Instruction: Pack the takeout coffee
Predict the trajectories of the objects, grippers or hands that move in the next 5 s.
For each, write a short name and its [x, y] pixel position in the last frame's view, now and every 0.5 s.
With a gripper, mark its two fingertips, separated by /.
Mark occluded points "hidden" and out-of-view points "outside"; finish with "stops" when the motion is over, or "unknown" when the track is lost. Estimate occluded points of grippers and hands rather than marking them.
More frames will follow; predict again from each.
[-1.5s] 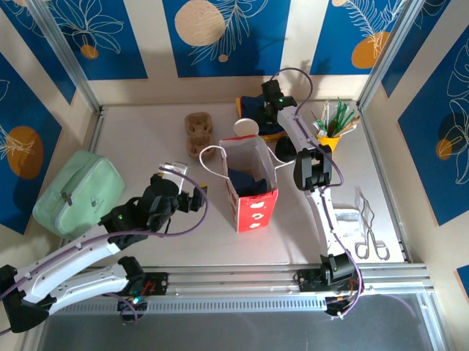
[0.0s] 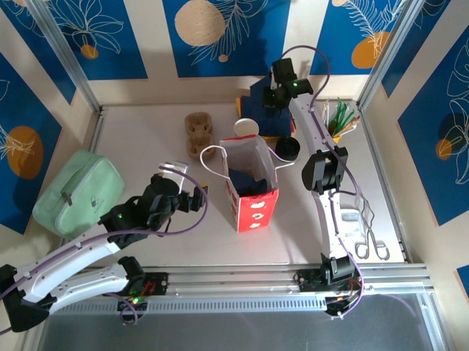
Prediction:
navy blue napkin: [267, 99] [269, 78] [264, 76] [251, 114] [241, 144] [240, 153] [241, 160] [245, 168] [247, 173] [248, 176] [248, 177]
robot's right gripper: [270, 101]/[271, 101] [272, 80]/[273, 80] [277, 74]/[277, 74] [261, 114]/[261, 115] [250, 144]/[251, 144] [248, 152]/[249, 152] [247, 159]/[247, 159] [249, 170]/[249, 170] [248, 178]/[248, 178] [244, 177]/[249, 177] [240, 173]/[247, 173]

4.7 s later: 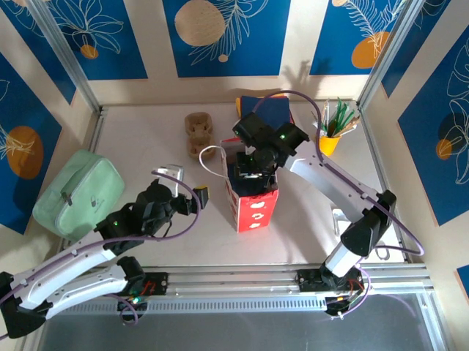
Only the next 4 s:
robot's left gripper: [176, 180]/[203, 186] [176, 180]/[203, 186] [176, 180]/[203, 186] [175, 180]/[203, 186] [164, 171]/[193, 175] [133, 166]/[163, 164] [124, 178]/[152, 175] [130, 174]/[157, 173] [134, 168]/[160, 168]
robot's right gripper: [242, 174]/[249, 174] [240, 179]/[246, 178] [242, 186]/[249, 186] [237, 172]/[244, 172] [261, 153]/[277, 152] [312, 161]/[338, 170] [307, 177]/[332, 182] [292, 168]/[316, 165] [296, 166]/[320, 164]

